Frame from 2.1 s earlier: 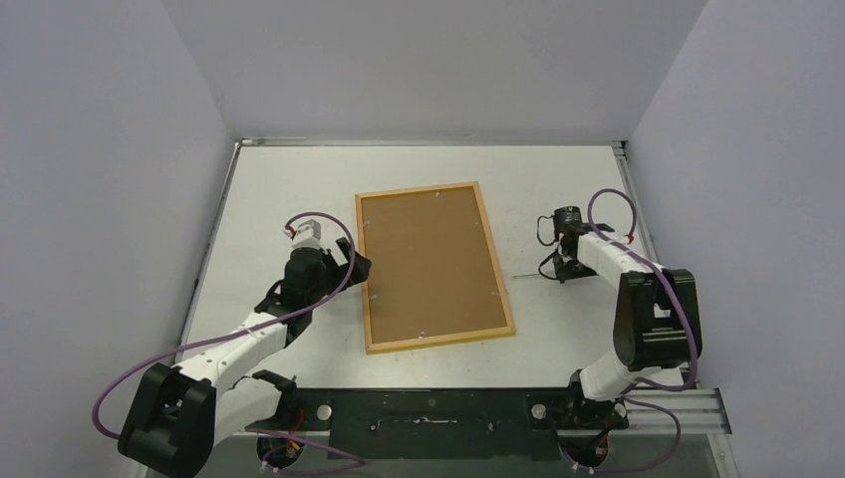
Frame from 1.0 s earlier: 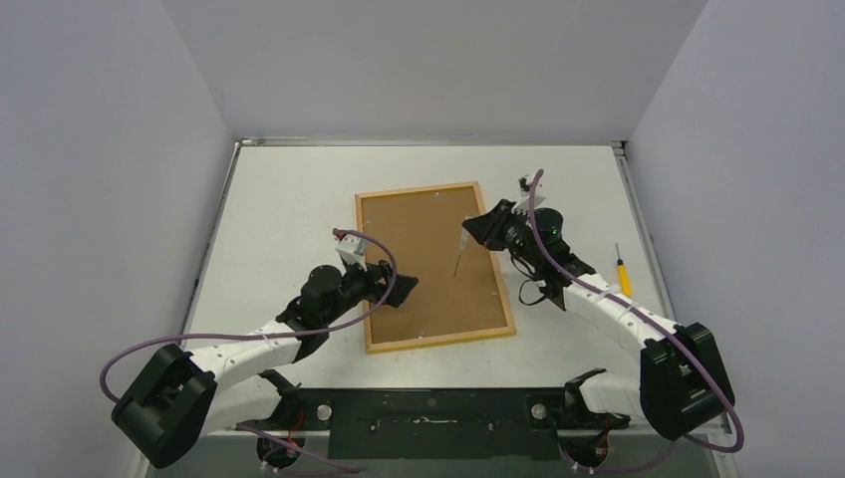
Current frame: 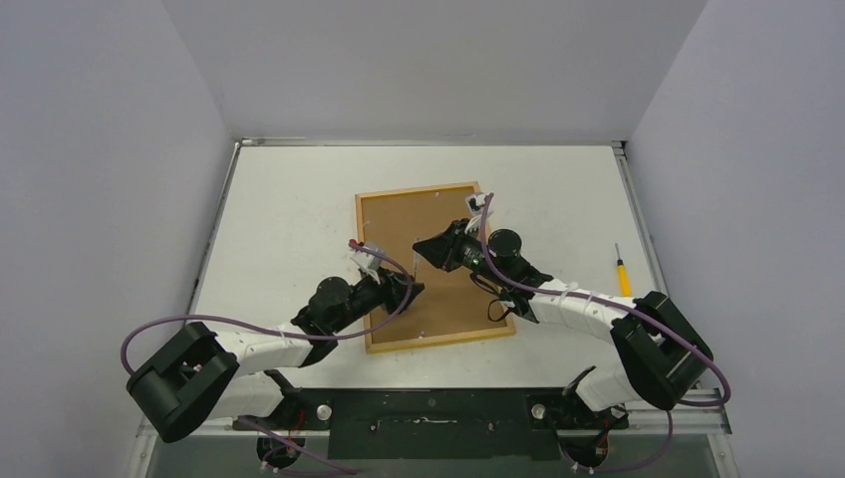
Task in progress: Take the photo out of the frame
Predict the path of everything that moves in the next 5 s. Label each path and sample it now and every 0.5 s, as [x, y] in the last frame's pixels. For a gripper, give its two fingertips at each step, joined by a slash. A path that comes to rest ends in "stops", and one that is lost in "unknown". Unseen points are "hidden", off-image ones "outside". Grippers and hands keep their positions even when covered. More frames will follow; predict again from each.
thin clear-handled screwdriver: [416, 265] [412, 264] [418, 275] [428, 285] [435, 283] [442, 281] [449, 280] [456, 278] [451, 276] [441, 275] [428, 276]
robot's left gripper: [414, 277]/[423, 283] [412, 276]/[413, 278] [419, 286]/[420, 288] [423, 298]/[424, 300] [425, 302]/[427, 304] [425, 302]/[427, 305] [397, 275]/[423, 296] [359, 259]/[396, 262] [347, 275]/[379, 268] [357, 277]/[374, 273] [366, 276]/[374, 274]
robot's right gripper: [415, 245]/[418, 244] [412, 251]/[431, 246] [423, 250]/[444, 243] [427, 278]/[443, 273] [429, 289]/[439, 285] [430, 295]/[433, 293] [450, 280]/[454, 279] [456, 276]/[460, 275] [450, 270]/[454, 269] [438, 272]/[442, 271] [429, 271]/[433, 270]

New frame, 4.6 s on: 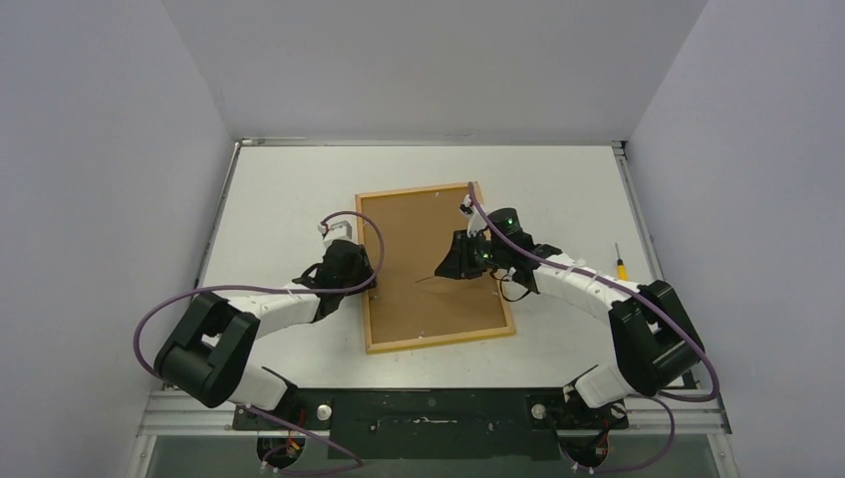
wooden picture frame: [429, 265] [436, 264] [443, 263] stops
thin clear-handled screwdriver: [438, 275] [426, 277] [414, 277] [411, 278] [411, 285] [411, 292] [412, 298] [413, 290] [415, 283] [419, 278] [417, 275]
robot's left gripper: [359, 278]/[373, 274] [371, 276]/[377, 274] [377, 276]/[383, 274] [379, 277]/[386, 276] [380, 277]/[386, 276] [380, 277]/[386, 276] [380, 277]/[386, 276] [379, 277]/[385, 276] [372, 270]/[391, 270] [360, 265]/[390, 266] [375, 276]/[402, 280]
robot's right gripper: [437, 272]/[440, 271] [425, 274]/[429, 273] [412, 274]/[416, 273] [405, 278]/[409, 277] [407, 285]/[411, 284] [408, 290]/[412, 289] [410, 300]/[414, 299] [411, 305]/[415, 304] [412, 285]/[416, 283] [419, 278]/[424, 276] [415, 277]/[419, 275]

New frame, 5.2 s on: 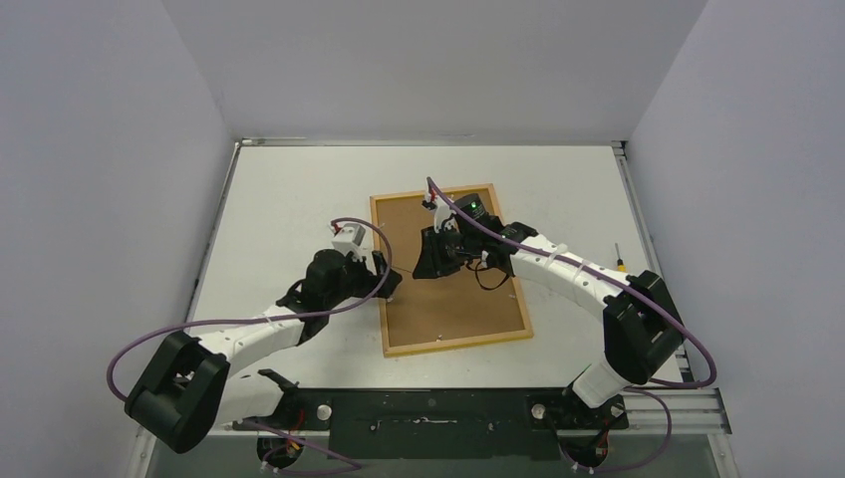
thin clear-handled screwdriver: [416, 273] [415, 280] [413, 275] [414, 267] [416, 265] [415, 263] [409, 261] [404, 264] [399, 268] stops
robot's right gripper: [414, 275]/[418, 274] [411, 285]/[415, 283] [412, 275]/[415, 274] [412, 264]/[416, 263] [413, 261]/[417, 260] [415, 251]/[419, 250] [408, 256]/[412, 256] [400, 264]/[404, 263] stops

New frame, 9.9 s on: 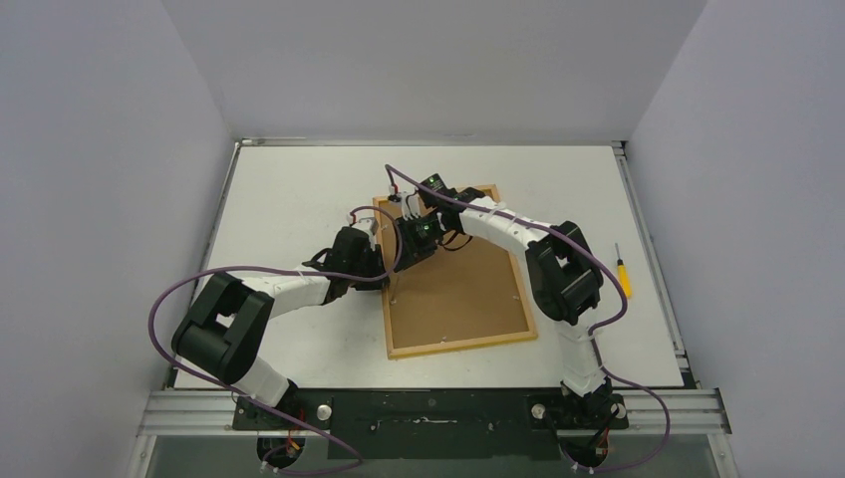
thin clear-handled screwdriver: [399, 272] [397, 273] [395, 276] [394, 280] [399, 281] [413, 270] [435, 259] [442, 264] [442, 274] [432, 287] [403, 298]
robot's left gripper: [382, 280]/[388, 280] [382, 280]/[388, 280] [382, 280]/[388, 280] [382, 280]/[388, 280] [382, 280]/[388, 280] [380, 281]/[387, 281] [379, 281]/[385, 280] [376, 279]/[383, 278] [366, 275]/[382, 274] stops
robot's right gripper: [395, 271]/[399, 270] [395, 272]/[398, 271] [393, 275]/[396, 273] [390, 282]/[393, 280] [400, 280]/[403, 279] [409, 274]/[412, 272] [434, 251]/[439, 249] [436, 269]/[441, 267] [424, 277]/[430, 276] [437, 280]/[443, 280] [393, 298]/[399, 297]

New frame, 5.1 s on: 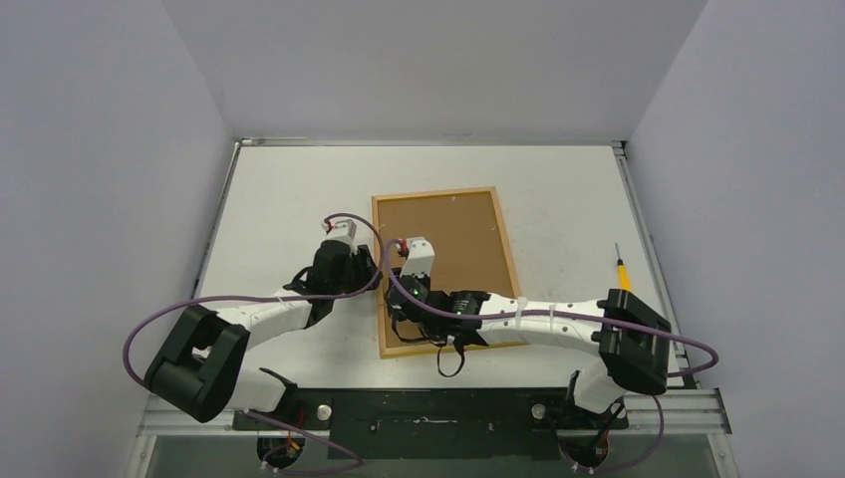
thin clear-handled screwdriver: [393, 298] [386, 297] [380, 296] [374, 296] [367, 296] [360, 298] [372, 292] [405, 283] [402, 287] [390, 292] [383, 294]
robot's right gripper: [388, 295]/[394, 294] [390, 291]/[396, 290] [387, 294]/[394, 293] [385, 294]/[391, 293] [380, 294]/[386, 293] [378, 296]/[384, 295] [391, 289]/[397, 288] [404, 278]/[411, 277] [398, 290]/[404, 289] [390, 294]/[396, 293] [387, 296]/[393, 295]

